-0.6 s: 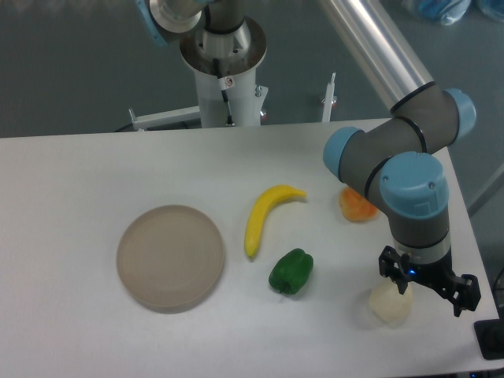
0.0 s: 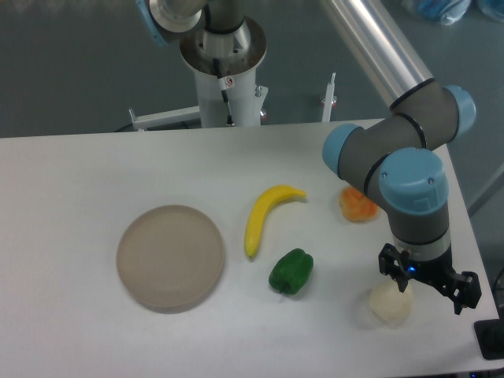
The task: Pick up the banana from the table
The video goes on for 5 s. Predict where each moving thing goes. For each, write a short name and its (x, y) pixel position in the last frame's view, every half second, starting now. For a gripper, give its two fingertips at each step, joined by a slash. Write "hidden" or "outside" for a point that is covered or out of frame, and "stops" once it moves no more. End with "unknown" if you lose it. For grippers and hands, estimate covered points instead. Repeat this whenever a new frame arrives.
yellow banana: (266, 211) (266, 211) (266, 211) (266, 211) (266, 211) (266, 211) (266, 211) (267, 211) (269, 211) (271, 210) (311, 208)
gripper: (458, 309)/(406, 289) (464, 281)/(412, 263) (426, 213)/(379, 194) (359, 210)/(317, 191) (322, 213)/(283, 197) (292, 214)/(255, 197) (276, 218)/(242, 200) (270, 220)/(237, 202) (261, 218)/(250, 212) (265, 217)/(257, 212) (321, 205)/(311, 201)

